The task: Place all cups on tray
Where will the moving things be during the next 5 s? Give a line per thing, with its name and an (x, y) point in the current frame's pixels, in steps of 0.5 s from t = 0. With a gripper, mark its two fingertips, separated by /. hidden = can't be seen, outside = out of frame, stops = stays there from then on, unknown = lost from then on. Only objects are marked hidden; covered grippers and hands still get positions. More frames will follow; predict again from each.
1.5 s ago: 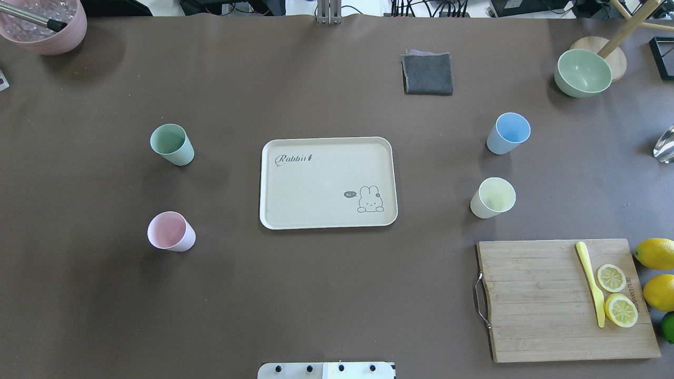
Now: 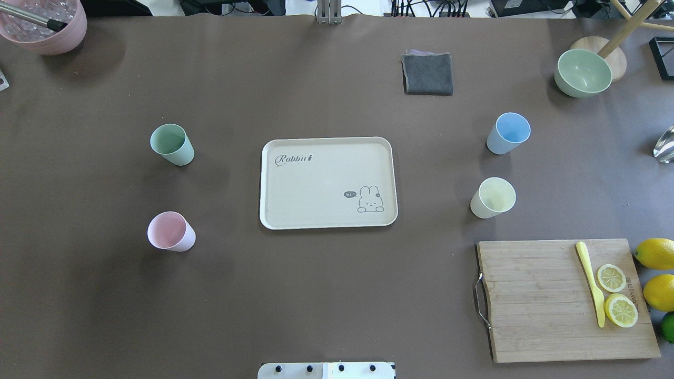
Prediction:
robot's left gripper: outside outside outside outside outside/(6, 119) (58, 144)/(98, 142) (125, 200)/(165, 199) (135, 216)/(173, 216) (136, 224)/(172, 225) (151, 233)/(168, 234) (159, 227)/(160, 227)

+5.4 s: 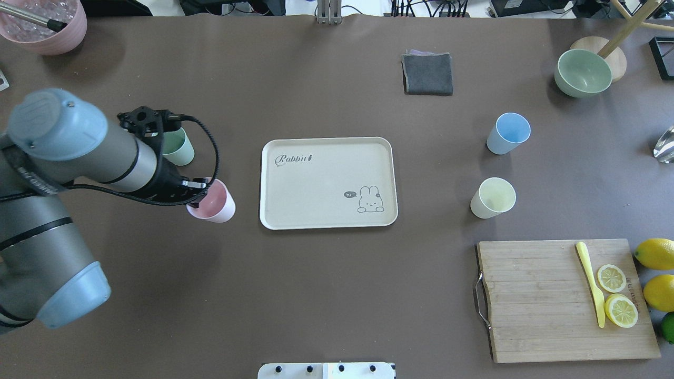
pink cup: (211, 201) (264, 200) (286, 197) stops
pale yellow cup: (493, 198) (493, 198) (493, 198) (493, 198) (493, 198) (493, 198) (493, 198) (493, 198) (489, 197) (473, 190) (431, 173)
robot's left gripper: (194, 205)/(195, 204) (257, 202)/(259, 201) (274, 199)/(275, 199) (273, 198)/(274, 198) (264, 195)/(286, 194) (252, 184)/(293, 182) (239, 169)/(281, 170) (220, 153)/(263, 159) (198, 136)/(241, 143) (167, 111)/(210, 121) (122, 93)/(163, 108)
robot's right gripper: outside (652, 117)/outside (623, 123)/(669, 135) (609, 129)/(655, 141) (588, 135)/(634, 146) (535, 157)/(581, 167) (498, 179)/(540, 188) (494, 189)/(534, 197) (494, 200)/(516, 204) (489, 195)/(490, 195) (449, 171)/(450, 171)

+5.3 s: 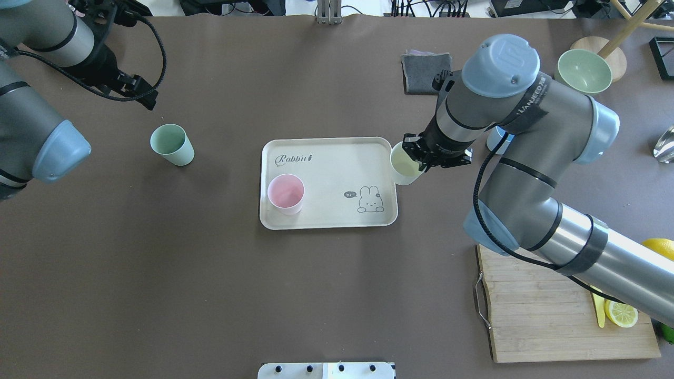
pale yellow cup: (409, 163) (387, 177) (379, 185) (377, 187) stops
green cup: (172, 144) (172, 144) (172, 144) (172, 144) (172, 144) (172, 144) (172, 144) (175, 142) (219, 148) (265, 154) (297, 158)
robot's left gripper: (111, 91)/(152, 106) (97, 82)/(136, 98) (95, 82)/(135, 97) (99, 84)/(137, 98) (110, 99)/(147, 111) (129, 126)/(163, 136) (139, 132)/(166, 140) (160, 138)/(161, 138) (207, 119)/(208, 119) (275, 149)/(276, 149) (282, 155)/(283, 155)
robot's right gripper: (424, 167)/(425, 168) (403, 181)/(404, 181) (394, 188)/(395, 188) (385, 192)/(389, 193) (372, 177)/(396, 185) (377, 148)/(416, 164) (388, 133)/(427, 151) (415, 121)/(456, 137) (457, 118)/(500, 128) (481, 114)/(525, 122) (488, 112)/(532, 120)

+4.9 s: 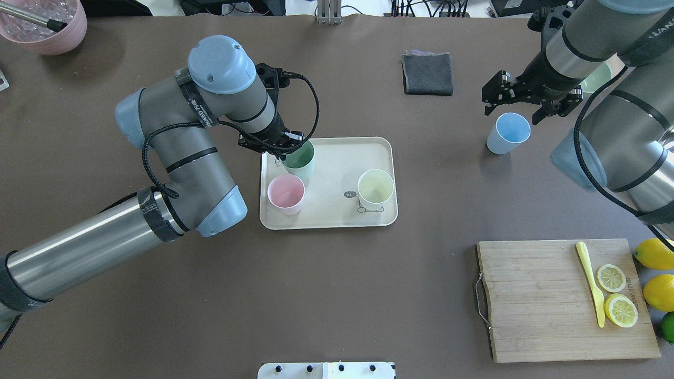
green cup: (298, 159) (295, 156) (289, 150) stops
blue cup: (509, 133) (509, 133) (509, 133) (509, 133) (509, 133) (508, 132) (505, 132) (494, 119) (450, 107) (411, 119) (370, 134)
robot's left gripper: (282, 156)/(283, 156) (277, 150)/(278, 150) (273, 146)/(275, 146) (259, 141)/(293, 142) (253, 132)/(292, 134) (249, 127)/(288, 128) (246, 122)/(284, 123) (221, 97)/(261, 98) (141, 75)/(180, 84) (66, 64)/(107, 72) (30, 68)/(73, 75)
robot's right gripper: (487, 112)/(531, 120) (489, 111)/(532, 119) (495, 108)/(539, 116) (513, 104)/(556, 109) (523, 116)/(563, 118) (509, 131)/(547, 133) (507, 136)/(529, 137) (505, 117)/(506, 117) (465, 106)/(466, 106) (417, 124)/(418, 124) (383, 137)/(384, 138)

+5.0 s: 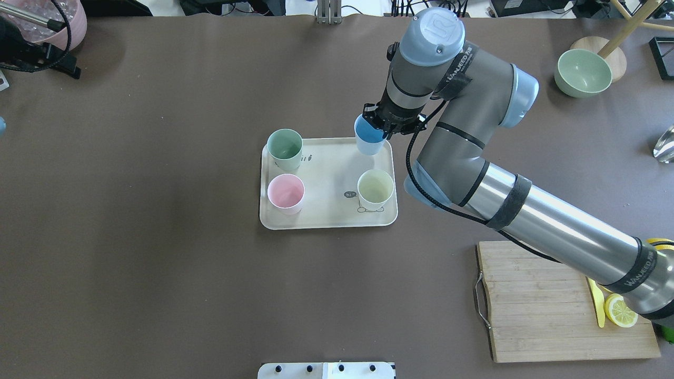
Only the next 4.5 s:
robot's left gripper: (30, 68)/(73, 75) (24, 68)/(67, 74) (19, 67)/(62, 74) outside/(16, 81) outside outside outside outside outside outside
robot's right gripper: (383, 137)/(384, 138) (376, 145)/(378, 146) (373, 112)/(403, 121) (468, 88)/(511, 97) (622, 105)/(666, 106) outside outside outside stops

